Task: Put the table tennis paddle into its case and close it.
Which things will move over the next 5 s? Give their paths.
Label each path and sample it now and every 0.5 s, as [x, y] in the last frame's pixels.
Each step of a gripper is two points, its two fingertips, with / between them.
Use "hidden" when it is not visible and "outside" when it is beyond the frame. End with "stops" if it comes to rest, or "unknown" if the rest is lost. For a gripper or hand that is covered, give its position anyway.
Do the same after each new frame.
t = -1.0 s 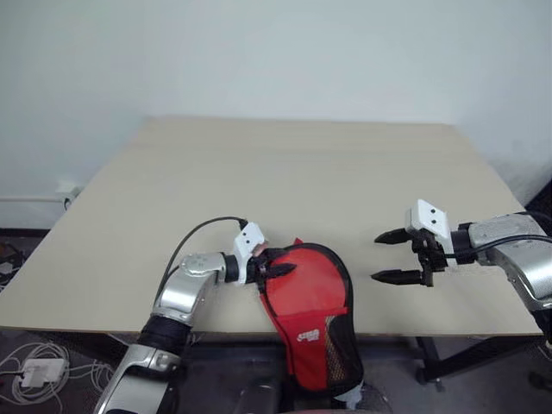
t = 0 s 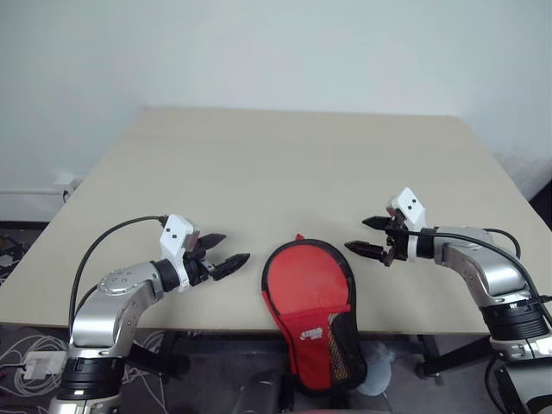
left gripper: [226, 235]/[250, 254] [225, 233]/[248, 251] [219, 233]/[244, 250] [217, 235]/[242, 253] [216, 235]/[241, 252] [206, 236]/[231, 253] [206, 239]/[232, 255] [208, 236]/[234, 253] [211, 237]/[237, 253] stops
right gripper: [361, 222]/[344, 245] [361, 229]/[342, 250] [356, 231]/[337, 251] [352, 233]/[333, 253] [349, 233]/[329, 253] [342, 233]/[323, 251] [341, 232]/[322, 251] [340, 230]/[322, 249] stops

